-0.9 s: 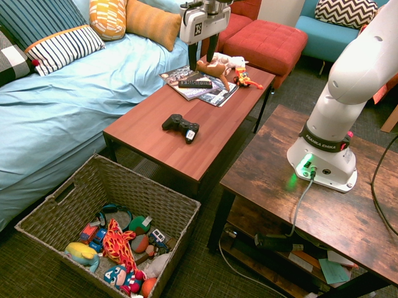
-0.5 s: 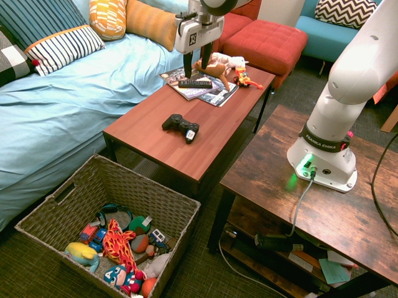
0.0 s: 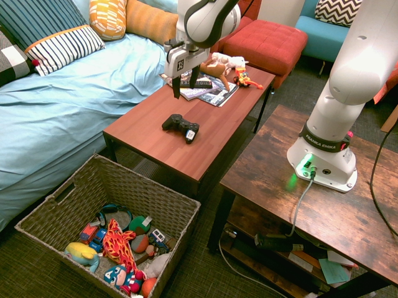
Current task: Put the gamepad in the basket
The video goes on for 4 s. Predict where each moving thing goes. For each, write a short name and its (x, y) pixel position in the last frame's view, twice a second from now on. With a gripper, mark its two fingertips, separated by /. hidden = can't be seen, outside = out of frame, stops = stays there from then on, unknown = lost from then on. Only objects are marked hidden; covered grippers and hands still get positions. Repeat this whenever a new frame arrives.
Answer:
black gamepad: (181, 127) (181, 127) (181, 127) (181, 127) (180, 125) (178, 119) (153, 116) (134, 134) (123, 183)
gripper: (191, 87)/(178, 95) (188, 108)/(175, 118) (190, 118)/(176, 127) (188, 124)/(175, 133) (187, 125)/(177, 132) (186, 119)/(177, 124) (167, 109)/(158, 115) (141, 131)/(131, 140) (123, 176)/(113, 187)

